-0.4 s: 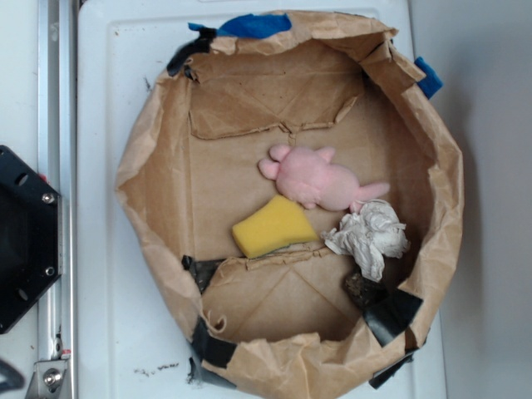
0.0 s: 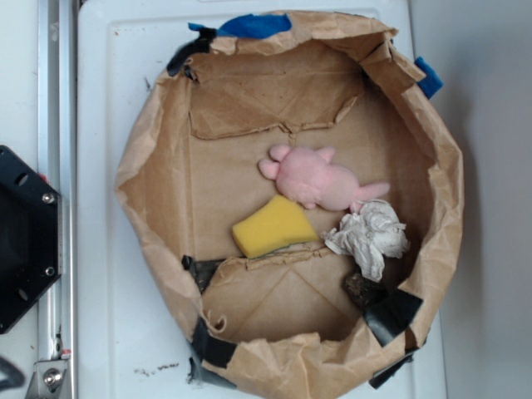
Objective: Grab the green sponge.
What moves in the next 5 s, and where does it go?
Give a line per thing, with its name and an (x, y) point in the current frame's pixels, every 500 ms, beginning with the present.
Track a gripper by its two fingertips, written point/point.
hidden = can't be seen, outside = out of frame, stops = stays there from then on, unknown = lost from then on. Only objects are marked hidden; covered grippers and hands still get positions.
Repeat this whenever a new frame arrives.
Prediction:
yellow and green sponge: (274, 227) (274, 227) (274, 227) (274, 227) (274, 227) (274, 227) (273, 225) hidden hidden hidden (260, 226)
robot's right gripper: outside (108, 204)/(131, 330) (211, 212)/(258, 314) (222, 212)/(265, 314) (257, 185)/(294, 264) (251, 180)/(280, 252) (254, 175)/(285, 242) (254, 199)/(286, 266) (257, 212)/(288, 278) (257, 222)/(281, 273) (237, 239)/(255, 279)

